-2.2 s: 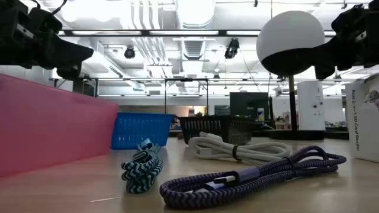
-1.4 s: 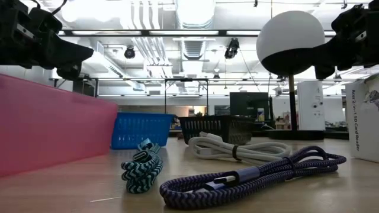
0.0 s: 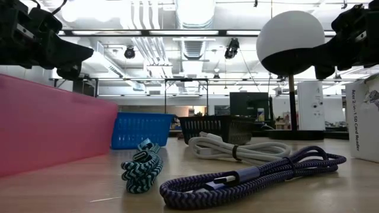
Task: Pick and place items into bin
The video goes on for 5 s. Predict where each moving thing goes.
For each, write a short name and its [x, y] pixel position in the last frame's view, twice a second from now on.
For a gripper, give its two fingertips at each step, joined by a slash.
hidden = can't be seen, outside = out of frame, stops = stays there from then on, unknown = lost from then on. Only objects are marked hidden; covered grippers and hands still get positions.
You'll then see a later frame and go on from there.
robot's left gripper: [92, 60]/[92, 60] [92, 60]/[92, 60] [92, 60]/[92, 60] [92, 59]/[92, 59] [89, 6]/[89, 6] outside outside [148, 13]/[152, 1] [153, 47]/[158, 40] [155, 51]/[160, 44] [154, 52]/[159, 45]
robot's right gripper: [296, 57]/[296, 57] [296, 57]/[296, 57] [296, 57]/[296, 57] [299, 20]/[299, 20] [295, 28]/[295, 28] [294, 36]/[294, 36] [294, 36]/[294, 36] [293, 37]/[293, 37] [293, 35]/[293, 35] [295, 21]/[295, 22] outside/[268, 5]

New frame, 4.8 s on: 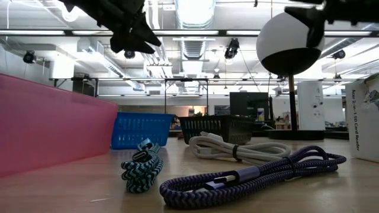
robot's left gripper: [154, 51]/[159, 45] [148, 60]/[153, 55] [119, 85]/[126, 82] [91, 103]/[98, 104] [91, 107]/[96, 109] [89, 106]/[93, 110] [84, 116]/[88, 120] [82, 126]/[85, 131] [83, 127]/[85, 131] [84, 128]/[85, 130] [92, 127]/[94, 127]
robot's right gripper: outside/[281, 8] outside/[253, 10] [232, 19]/[235, 28] [225, 25]/[229, 34] [226, 26]/[229, 35] stops

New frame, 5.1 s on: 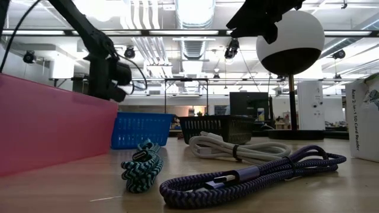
small gray box: hidden [132, 79] [147, 39] [166, 19] [190, 9] [203, 10] [209, 5] [210, 5] [211, 5] [211, 6] [218, 29]
robot's left gripper: [96, 124]/[98, 123] [132, 81]/[132, 76] [149, 41]/[147, 34] [169, 25]/[166, 19] [192, 14]/[190, 7] [204, 18]/[203, 12] [208, 7]/outside [209, 6]/outside [210, 7]/[208, 0] [210, 9]/outside [205, 17]/[202, 3]
robot's right gripper: [227, 29]/[230, 36] [227, 28]/[230, 36] [216, 9]/[220, 19] [213, 2]/[219, 18] outside/[217, 10] outside/[217, 10] outside/[217, 10] outside/[217, 7] outside/[216, 5] outside/[215, 3] [219, 21]/[221, 26]

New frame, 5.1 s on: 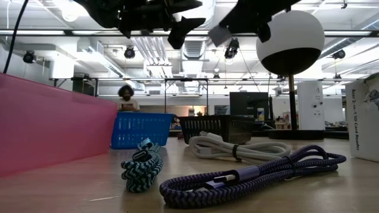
small gray box: [220, 34] [224, 79] [227, 106] hidden hidden hidden hidden hidden hidden hidden hidden
robot's left gripper: [204, 18]/[201, 4] [202, 22]/[199, 8] [199, 32]/[197, 17] [199, 33]/[197, 18] [193, 49]/[193, 36] [154, 94]/[161, 91] [139, 108]/[146, 106] [133, 120]/[144, 118] [130, 132]/[141, 132] [132, 131]/[142, 131] [133, 131]/[139, 131]
robot's right gripper: [220, 28]/[223, 33] [216, 74]/[219, 77] [226, 100]/[229, 102] [226, 100]/[231, 101] [224, 97]/[229, 98] [213, 81]/[218, 84] [205, 66]/[210, 70] stops

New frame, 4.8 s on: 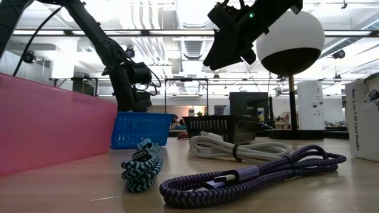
small black block: hidden hidden [156, 94] [174, 44] [181, 28] [185, 18] [188, 15] [189, 12] stops
robot's left gripper: [132, 131]/[140, 131] [135, 130]/[139, 130] [161, 101]/[163, 95] [173, 47]/[173, 39] [181, 28]/[180, 19] [186, 23]/[185, 13] [189, 20]/[187, 9] [190, 16]/[188, 6] stops
robot's right gripper: [205, 65]/[209, 69] [205, 65]/[209, 69] [192, 35]/[196, 40] [192, 23]/[196, 23] [190, 20]/[198, 17] [190, 17]/[198, 14] [189, 14]/[197, 11] [189, 15]/[195, 12] [188, 15]/[194, 12] [189, 10]/[192, 8] [188, 13]/[194, 10]

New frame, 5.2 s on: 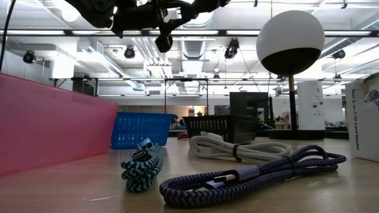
small black block: [189, 11] [189, 12] [201, 32] [212, 53] [222, 80] [228, 98] [234, 106] hidden hidden hidden hidden
robot's left gripper: [190, 16]/[188, 6] [190, 17]/[188, 6] [190, 24]/[187, 2] [189, 26]/[186, 5] [188, 27]/[186, 6] [188, 28]/[186, 6] [188, 31]/[186, 9] [187, 39]/[188, 19] [184, 83]/[191, 70] [175, 121]/[185, 115] [176, 124]/[185, 120]
robot's right gripper: [188, 13]/[194, 10] [189, 13]/[193, 11] [194, 21]/[198, 21] [213, 53]/[217, 53] [225, 81]/[227, 83] [229, 100]/[232, 101] [229, 102]/[233, 103] [229, 99]/[233, 101] [228, 70]/[233, 75] [231, 54]/[235, 59] [231, 55]/[235, 60]

